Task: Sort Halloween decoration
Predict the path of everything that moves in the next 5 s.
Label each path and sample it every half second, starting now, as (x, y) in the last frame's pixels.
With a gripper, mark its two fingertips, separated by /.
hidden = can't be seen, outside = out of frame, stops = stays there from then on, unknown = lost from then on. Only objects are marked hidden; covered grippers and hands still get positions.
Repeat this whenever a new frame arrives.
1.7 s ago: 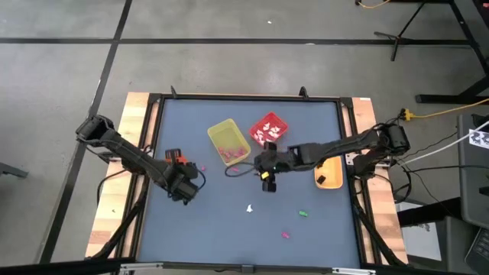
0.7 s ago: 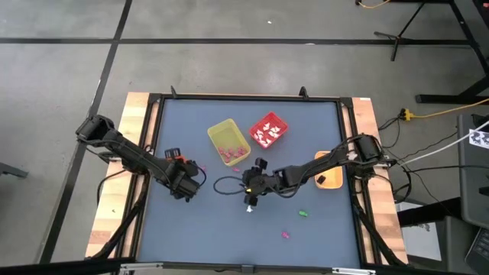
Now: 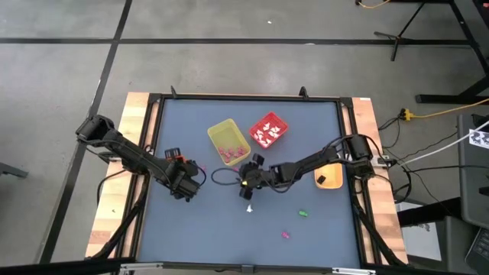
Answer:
pink Halloween figurine: (235, 170) (235, 170) (235, 171) (235, 172) (234, 172) (231, 169) (233, 158) stops
robot's right gripper: (236, 178)/(240, 170) (236, 176)/(240, 168) (235, 174)/(238, 169) (236, 172)/(236, 171) (233, 178)/(234, 177) (231, 167)/(232, 165) (234, 153)/(235, 151) (233, 154)/(235, 147) (232, 156)/(236, 145) (232, 156)/(236, 145) (229, 170)/(232, 159)

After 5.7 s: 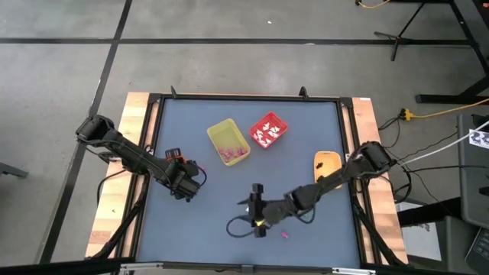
robot's right gripper: (238, 216)/(238, 203) (243, 217)/(247, 205) (243, 213)/(248, 202) (244, 212)/(249, 202) (246, 208)/(248, 204) (246, 208)/(248, 204) (246, 209)/(248, 205) (246, 207)/(248, 203) stops

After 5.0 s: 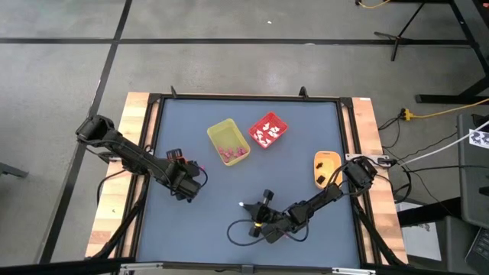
robot's left gripper: (185, 168)/(187, 176) (185, 168)/(187, 176) (185, 168)/(187, 176) (185, 168)/(187, 176) (185, 168)/(187, 176) (185, 168)/(187, 176) (185, 168)/(187, 176) (185, 168)/(188, 176) (187, 169)/(189, 177) (184, 169)/(186, 178) (198, 171)/(201, 180)
robot's right gripper: (244, 205)/(244, 204) (238, 207)/(240, 202) (234, 208)/(238, 199) (233, 203)/(236, 196) (235, 202)/(236, 199) (235, 203)/(235, 200) (245, 169)/(246, 166) (256, 135)/(258, 133) (258, 131)/(260, 129) stops

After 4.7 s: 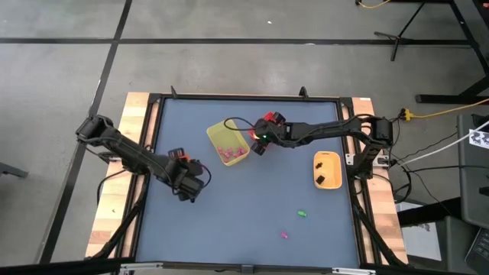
robot's left gripper: (187, 169)/(189, 177) (208, 173)/(211, 181) (204, 161)/(209, 167) (204, 160)/(210, 165) (199, 167)/(204, 172) (198, 168)/(203, 173) (203, 167)/(208, 172) (207, 176)/(211, 182) (203, 166)/(208, 172) stops

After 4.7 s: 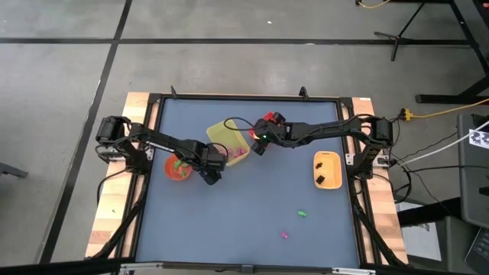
robot's left gripper: (202, 164)/(207, 170) (199, 167)/(204, 172) (199, 167)/(203, 173) (201, 169)/(203, 172) (202, 170)/(203, 171) (203, 172)/(204, 173) (219, 180)/(220, 181) (239, 157)/(240, 158) (238, 143)/(239, 146) stops
robot's right gripper: (256, 134)/(261, 127) (256, 134)/(261, 127) (256, 134)/(261, 127) (256, 139)/(261, 132) (270, 158)/(272, 149) (284, 193)/(285, 183) (294, 215)/(293, 204) (291, 222)/(292, 211) (294, 221)/(295, 211) (301, 214)/(302, 204) (303, 219)/(303, 210)

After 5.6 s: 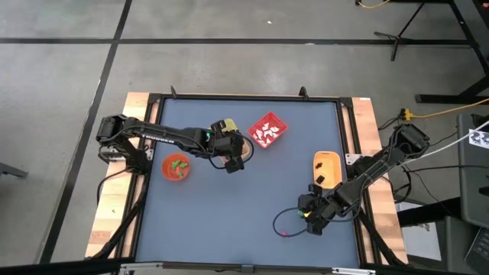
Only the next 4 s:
green Halloween figurine: (302, 214) (301, 214) hidden hidden (275, 214) (256, 201) (251, 198) stops
robot's left gripper: (237, 140)/(239, 147) (237, 140)/(239, 147) (237, 142)/(240, 148) (240, 156)/(241, 163) (247, 179)/(247, 187) (251, 198)/(250, 206) (257, 199)/(257, 207) (258, 200)/(258, 206) (258, 203)/(258, 204)
robot's right gripper: (301, 217)/(302, 208) (301, 217)/(302, 208) (301, 216)/(301, 209) (297, 218)/(297, 217) (274, 215)/(274, 213) (254, 202)/(254, 200) (248, 200)/(248, 197) stops

